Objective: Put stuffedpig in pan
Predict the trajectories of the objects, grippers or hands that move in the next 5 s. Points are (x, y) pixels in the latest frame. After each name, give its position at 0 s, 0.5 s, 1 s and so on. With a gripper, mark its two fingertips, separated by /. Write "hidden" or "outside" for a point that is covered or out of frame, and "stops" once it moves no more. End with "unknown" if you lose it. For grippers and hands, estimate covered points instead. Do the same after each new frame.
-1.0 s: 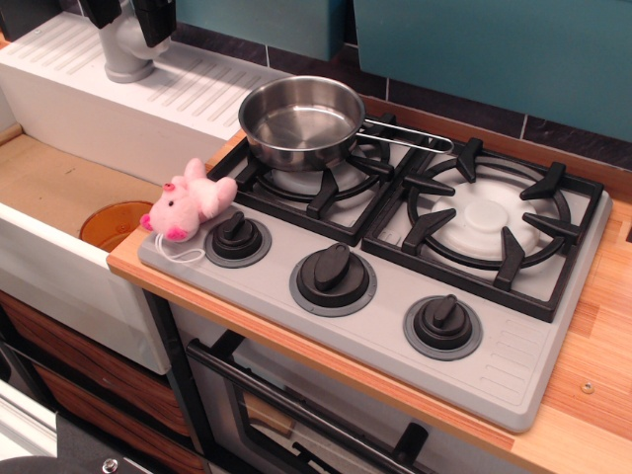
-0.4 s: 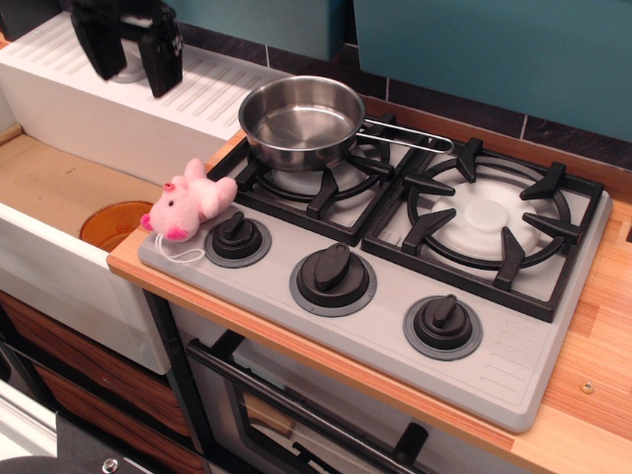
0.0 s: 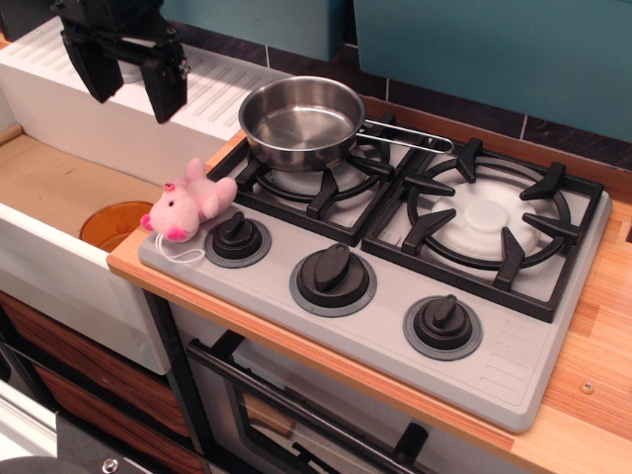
pink stuffed pig: (189, 202) (189, 202) (189, 202) (188, 203) (186, 203) (182, 201) (155, 191) (175, 104) (196, 57) (246, 51) (278, 59)
black robot gripper: (103, 102)/(162, 122) (116, 141)/(182, 165) (142, 172)/(204, 198) (140, 189)/(195, 212) (146, 197)/(196, 218) (156, 200)/(193, 217) (131, 188)/(165, 204) (152, 103)/(185, 121) (175, 57)/(208, 74) (223, 50)/(258, 67) (249, 56)/(294, 74)

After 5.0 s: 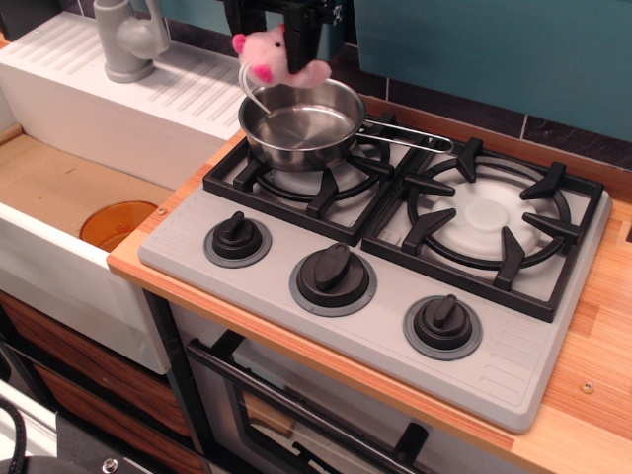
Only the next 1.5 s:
pink stuffed pig: (278, 59) (294, 118) stops
black robot gripper: (249, 56)/(294, 74) (230, 64)/(290, 79) (217, 55)/(275, 72) (216, 44)/(275, 62)

